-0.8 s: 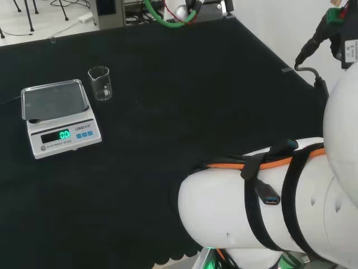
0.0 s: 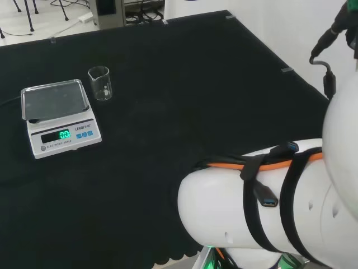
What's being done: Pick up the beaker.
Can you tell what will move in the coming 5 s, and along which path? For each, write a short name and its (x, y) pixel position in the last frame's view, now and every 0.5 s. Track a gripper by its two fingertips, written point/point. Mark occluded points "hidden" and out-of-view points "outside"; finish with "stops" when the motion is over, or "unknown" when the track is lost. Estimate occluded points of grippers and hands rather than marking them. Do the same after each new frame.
robot gripper: outside outside (139, 11)/(160, 6) (119, 14)/(143, 10) (94, 22)/(122, 16) (77, 43)/(108, 35) (75, 67)/(105, 59) (79, 79)/(109, 70) (83, 81)/(110, 71) (87, 85)/(112, 74) (91, 89)/(114, 77)

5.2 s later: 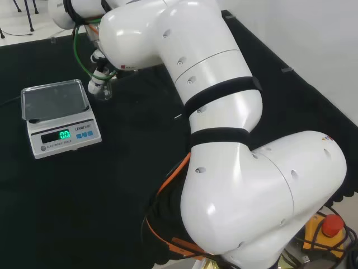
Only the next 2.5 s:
clear glass beaker: (101, 83) (101, 83) (103, 85) (109, 85) (110, 81) (107, 71)
robot gripper: (93, 90)/(114, 78) (95, 89)/(113, 78) (96, 93)/(113, 84) (96, 91)/(116, 86) (95, 86)/(117, 82) (91, 76)/(114, 72)

